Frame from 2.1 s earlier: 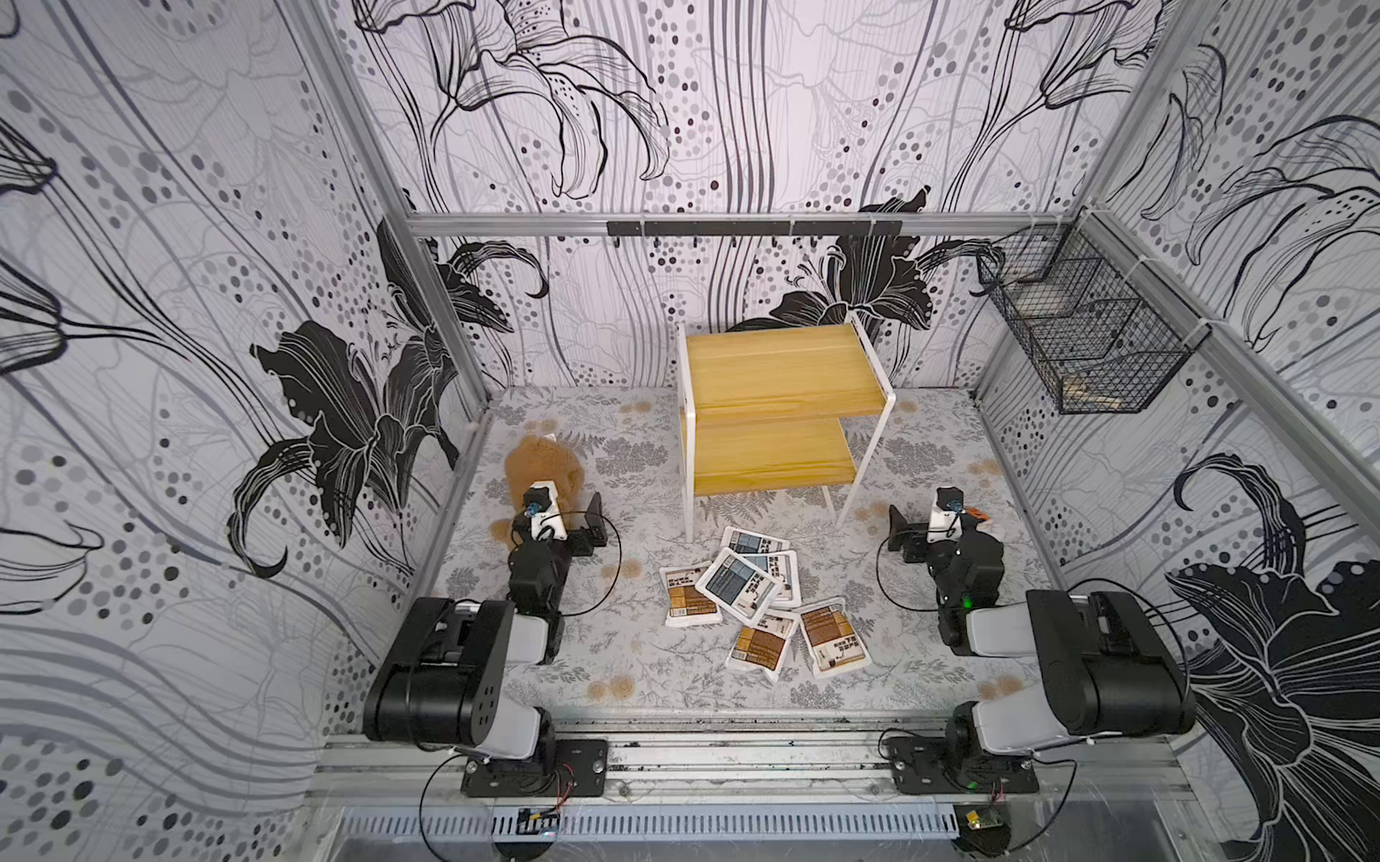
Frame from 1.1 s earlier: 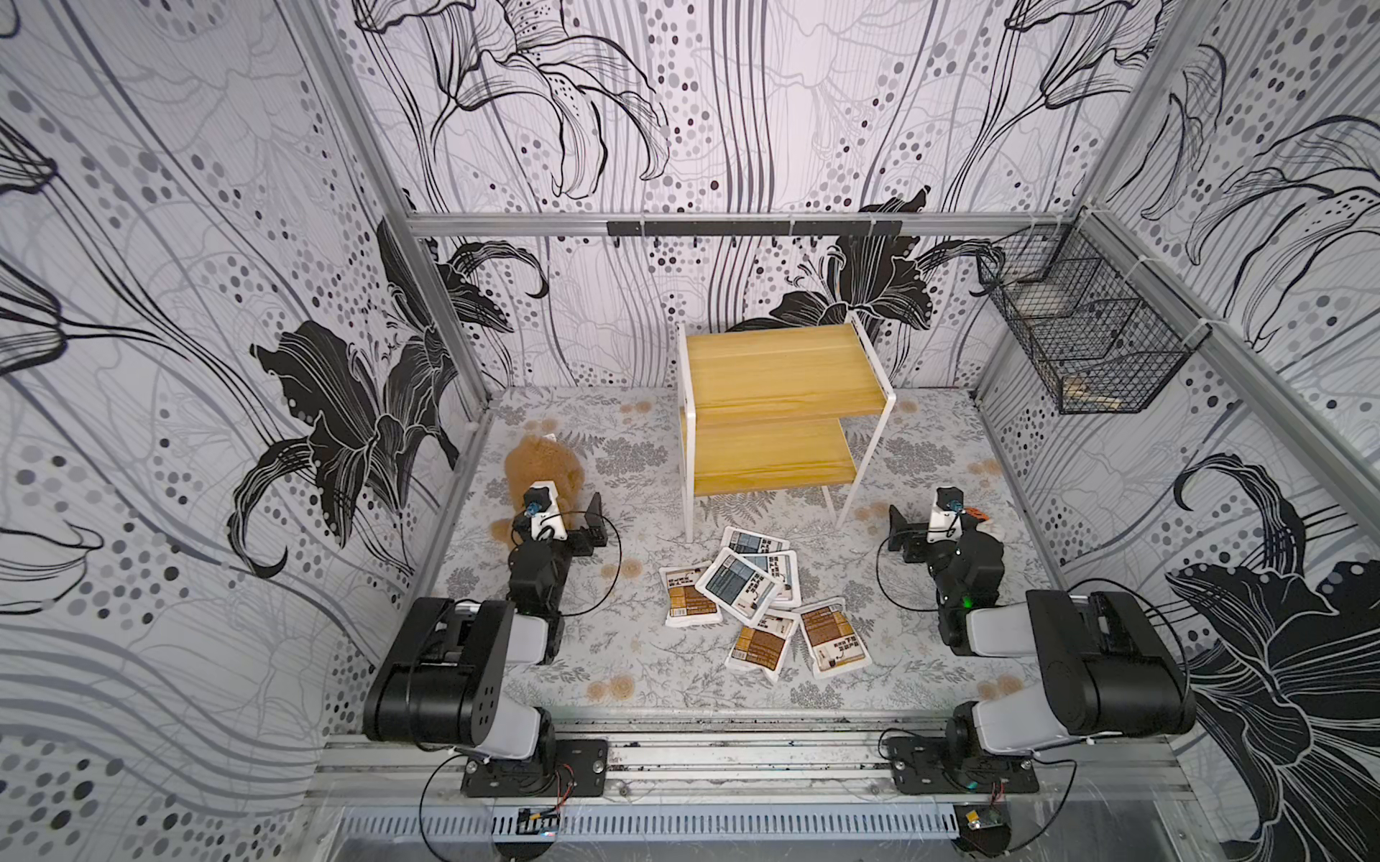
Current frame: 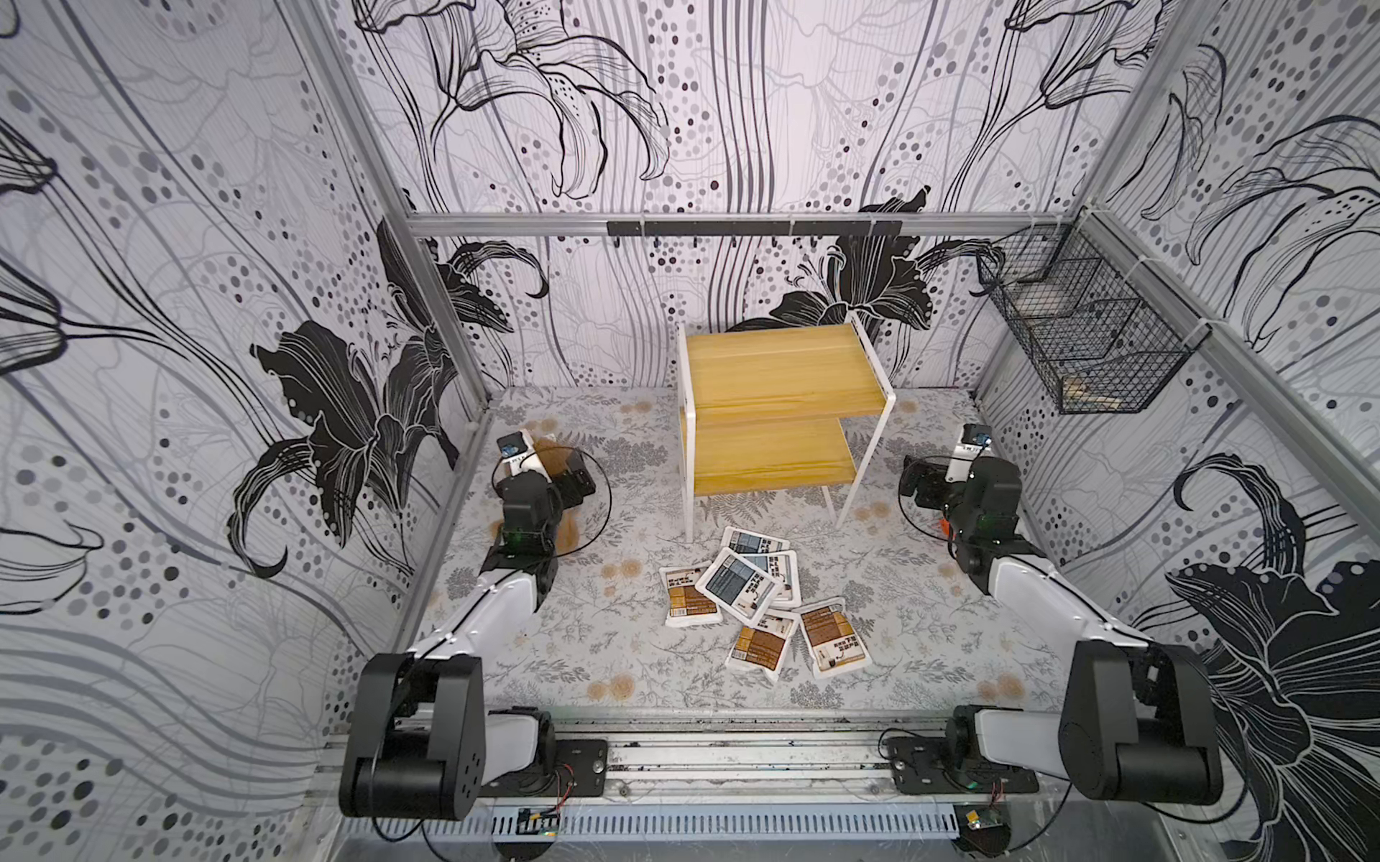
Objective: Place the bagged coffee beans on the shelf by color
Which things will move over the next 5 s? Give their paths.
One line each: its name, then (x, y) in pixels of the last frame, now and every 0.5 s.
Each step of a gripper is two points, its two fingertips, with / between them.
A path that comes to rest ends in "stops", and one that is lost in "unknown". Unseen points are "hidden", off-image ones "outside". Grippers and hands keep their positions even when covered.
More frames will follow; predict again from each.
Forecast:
robot's left gripper: (526, 469)/(574, 451) (558, 536)/(596, 509) (642, 586)/(678, 568) (695, 637)/(739, 631) (743, 642)/(787, 637) (789, 659)/(832, 657) (804, 665)/(847, 663) (816, 667)/(859, 665) (817, 667)/(859, 665) (797, 634)/(837, 629) (805, 636)/(847, 634)
robot's right gripper: (910, 453)/(961, 460) (879, 505)/(919, 517) (857, 569)/(894, 586) (829, 609)/(868, 621) (831, 613)/(871, 627) (828, 625)/(869, 639) (825, 635)/(858, 647) (829, 639)/(846, 647) (839, 636)/(839, 636) (847, 632)/(847, 632) (849, 644)/(849, 644)

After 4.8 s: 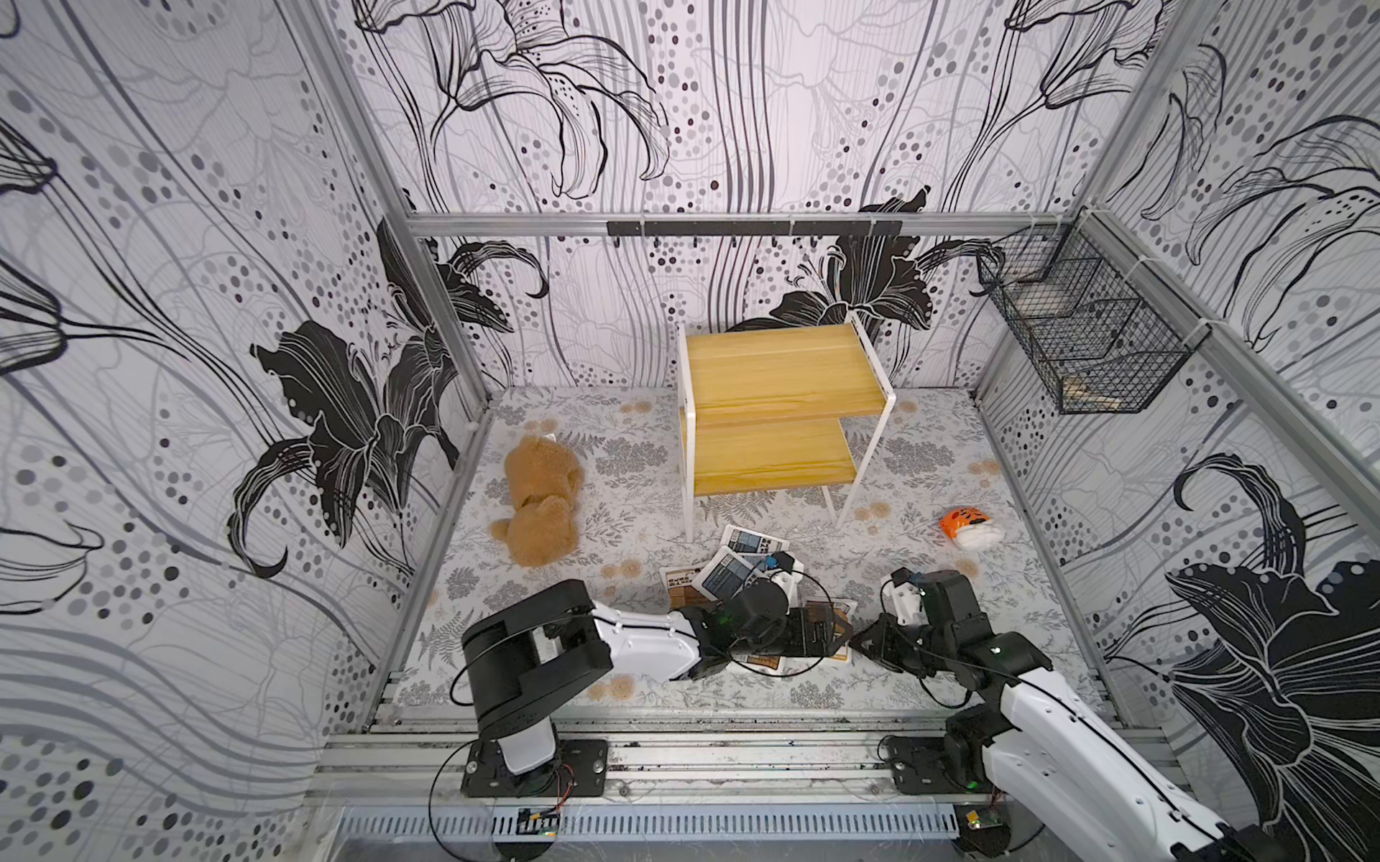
orange coffee bean bag: (819, 629) (823, 630) (826, 631) (830, 629) (847, 597) (845, 522) (823, 457) (774, 410) (729, 370) stops
robot's left gripper: (807, 631)/(849, 629) (803, 637)/(846, 635) (802, 639)/(845, 637) (802, 639)/(844, 637) (809, 617)/(850, 618) (765, 558)/(801, 557) (707, 525)/(736, 519) (689, 535)/(719, 528) (684, 541)/(715, 532) stops
robot's right gripper: (848, 638)/(849, 638) (849, 646)/(851, 646) (837, 640)/(862, 650) (838, 635)/(841, 636) (854, 604)/(855, 604) (866, 547)/(866, 547) (840, 430)/(840, 430) (772, 357)/(773, 357) (747, 371)/(747, 371) (736, 376)/(748, 381) (761, 376)/(786, 380)

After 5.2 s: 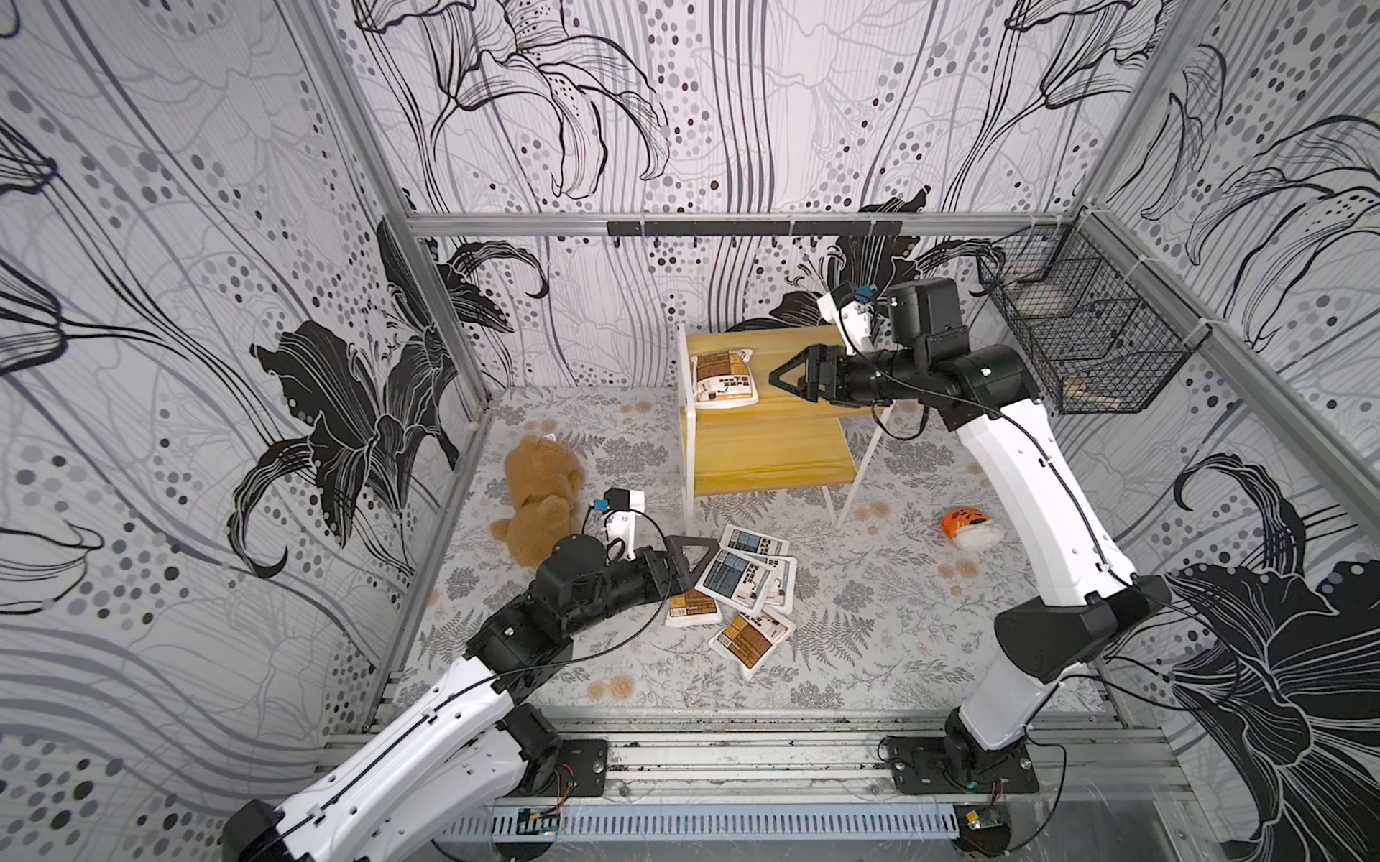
orange coffee bean bag: (753, 638) (753, 638) (753, 638) (754, 637) (756, 636) (765, 631) (774, 626) (804, 625) (777, 592) (740, 578) (729, 584)
robot's left gripper: (685, 557)/(718, 547) (680, 582)/(713, 570) (675, 612)/(710, 594) (703, 631)/(740, 618) (719, 627)/(756, 614) (737, 641)/(774, 630) (743, 645)/(780, 634) (718, 619)/(748, 606) (720, 586)/(740, 577) (730, 565)/(748, 561) (736, 530)/(761, 540)
robot's right gripper: (775, 377)/(802, 380) (804, 500)/(831, 501) (767, 625)/(795, 629) (759, 639)/(783, 650) (747, 650)/(769, 662) (743, 649)/(760, 659) (759, 652)/(764, 655) (801, 650)/(805, 651) (774, 611)/(776, 609) (751, 607)/(753, 604) (743, 595)/(744, 593)

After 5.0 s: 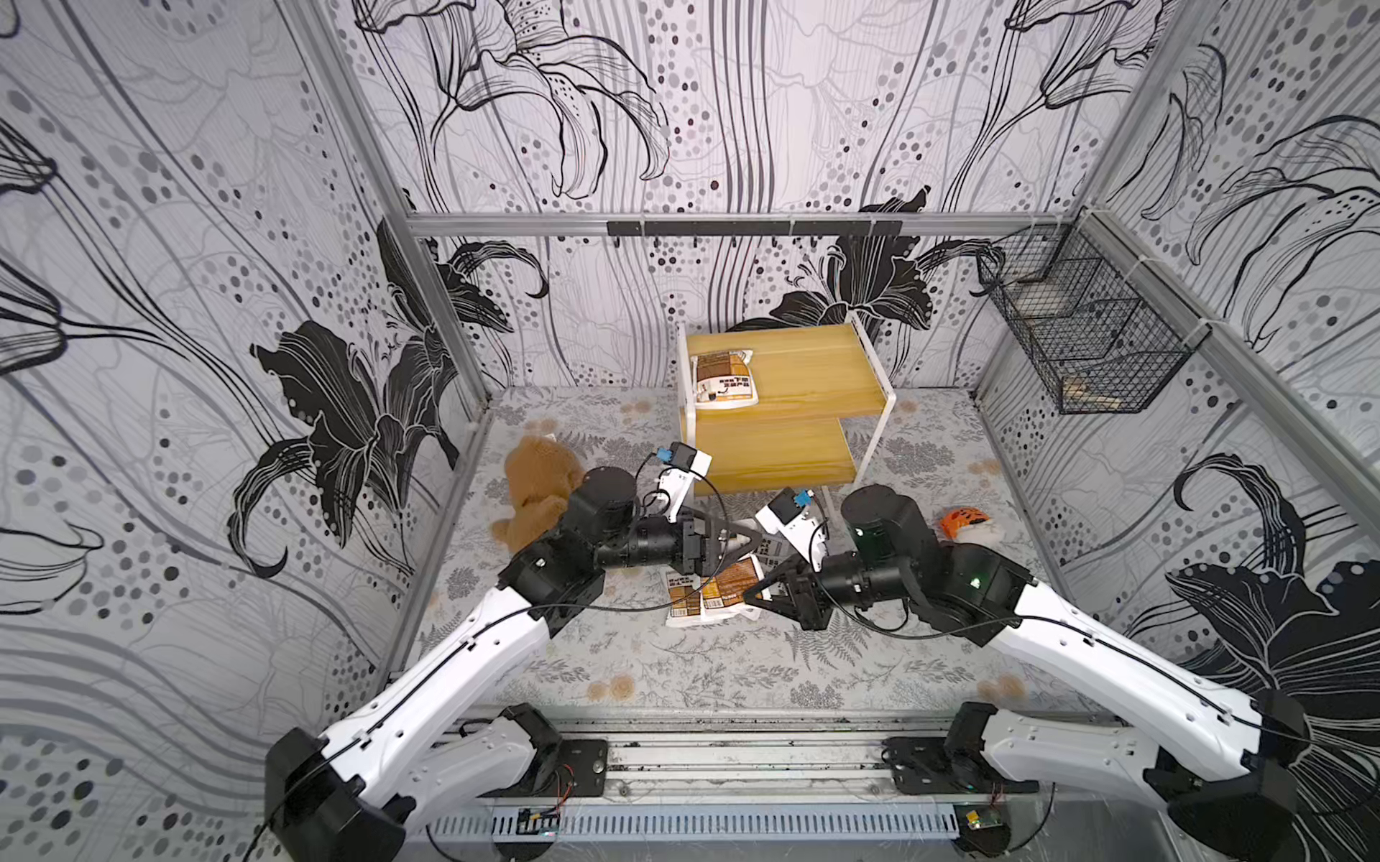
orange coffee bean bag: (729, 584) (723, 585) (720, 586) (721, 584) (714, 564) (675, 520) (636, 476) (628, 467) (633, 465) (641, 460) (676, 470)
robot's left gripper: (736, 530)/(761, 540) (730, 529)/(757, 549) (729, 529)/(742, 540) (732, 531)/(732, 531) (724, 524)/(724, 524) (696, 497)/(696, 497) (599, 464)/(599, 464) (590, 462)/(590, 462) (592, 461)/(592, 461) (614, 464)/(610, 444) (692, 434)/(717, 427)
robot's right gripper: (743, 595)/(744, 593) (738, 597)/(739, 595) (737, 597)/(738, 595) (739, 595)/(744, 588) (766, 553)/(796, 537) (781, 523)/(808, 512) (695, 576)/(716, 545) (635, 524)/(667, 488) (624, 489)/(642, 472) (644, 465)/(647, 462) (731, 453)/(733, 451)

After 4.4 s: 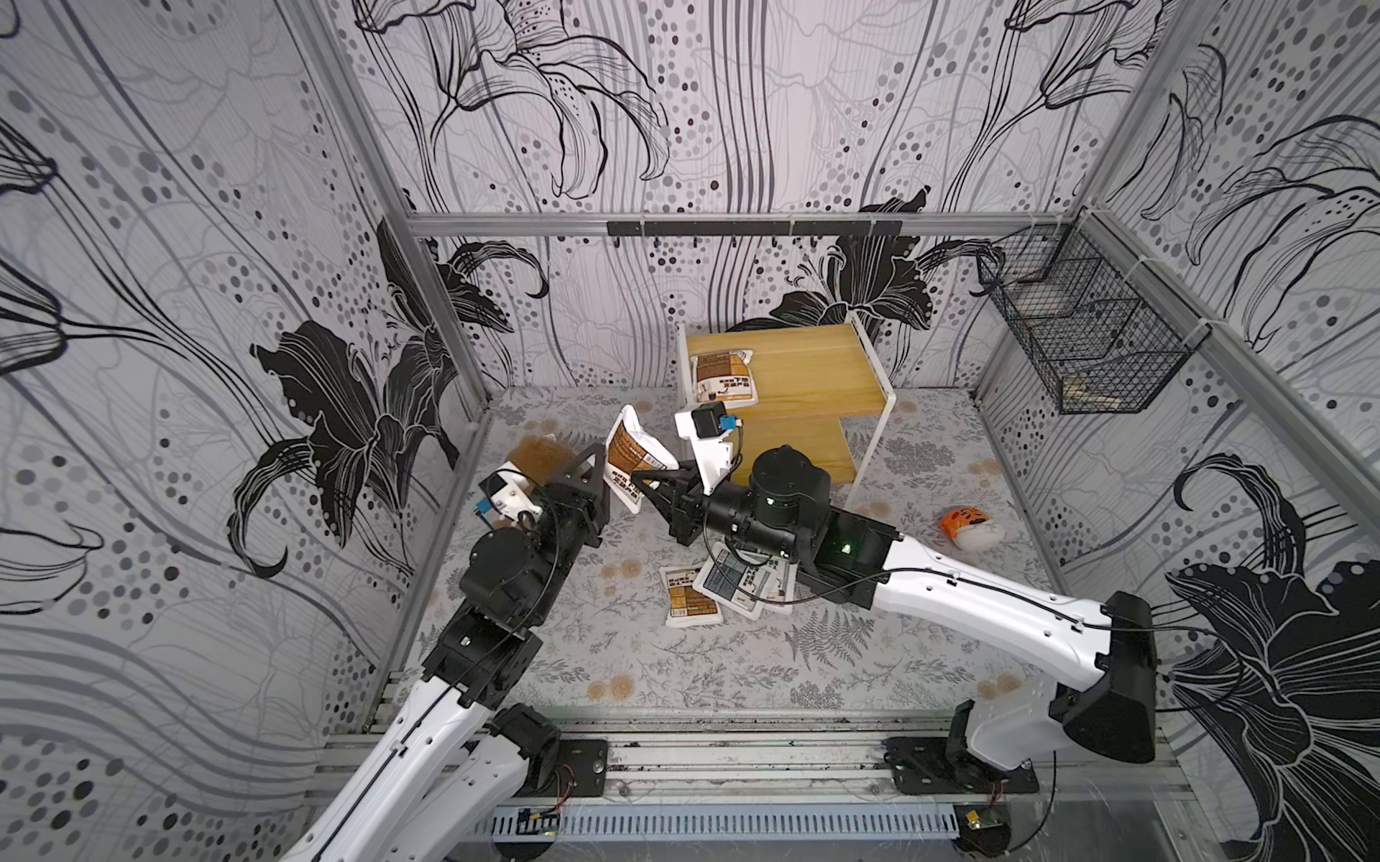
orange coffee bean bag: (636, 459) (672, 468) (707, 478) (732, 482) (727, 473) (729, 457) (777, 400) (788, 358) stops
robot's left gripper: (610, 463)/(606, 449) (673, 431)/(697, 420) (708, 438)/(737, 447) (727, 453)/(730, 454) (727, 446)/(728, 446) (720, 430)/(723, 427) (682, 428)/(705, 423) (667, 451)/(694, 449) (665, 466)/(692, 464) (661, 473)/(689, 470) (658, 485)/(686, 482)
robot's right gripper: (638, 470)/(642, 467) (730, 444)/(732, 441) (730, 490)/(731, 488) (734, 497)/(737, 492) (745, 513)/(751, 499) (751, 490)/(752, 488) (836, 391)/(838, 391) (814, 358)/(815, 358) (806, 373)/(811, 374) (801, 372)/(819, 378) (803, 363)/(832, 370)

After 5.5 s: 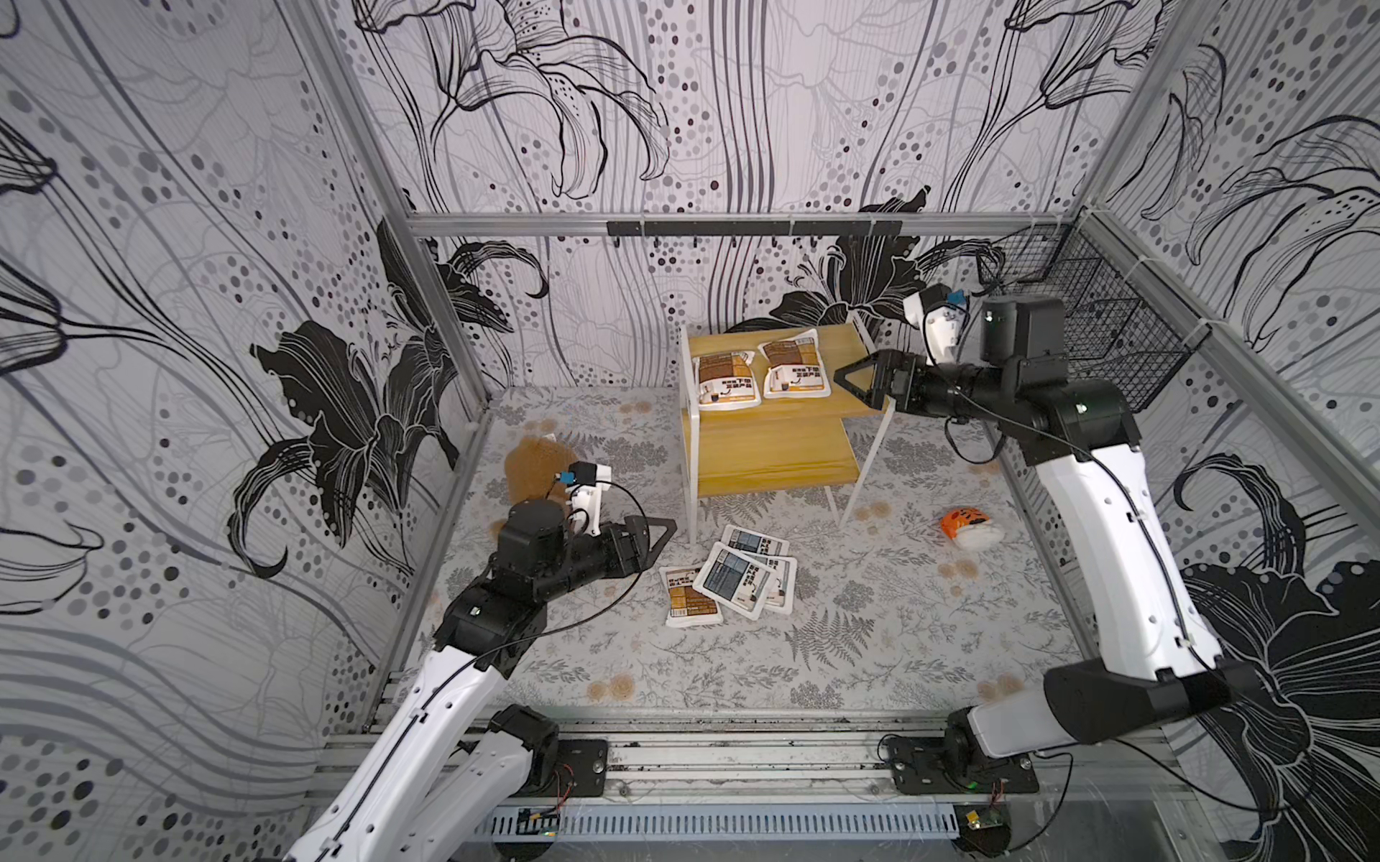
orange coffee bean bag: (690, 595) (690, 595) (690, 595) (691, 595) (692, 597) (689, 593) (677, 588) (673, 569) (679, 552) (681, 534) (677, 530)
robot's left gripper: (647, 530)/(675, 526) (643, 589)/(667, 578) (647, 597)/(670, 585) (655, 590)/(677, 579) (664, 579)/(679, 571) (671, 573)/(672, 573) (662, 559)/(662, 559) (655, 543)/(655, 543) (654, 531)/(654, 531) (650, 515)/(650, 515) (648, 513)/(648, 513)
robot's right gripper: (838, 376)/(879, 380) (742, 588)/(779, 579) (737, 594)/(772, 587) (743, 597)/(778, 590) (751, 601)/(785, 594) (751, 601)/(785, 594) (749, 596)/(782, 591) (745, 586)/(775, 586) (748, 579)/(769, 577) (730, 570)/(745, 565) (691, 568)/(699, 558)

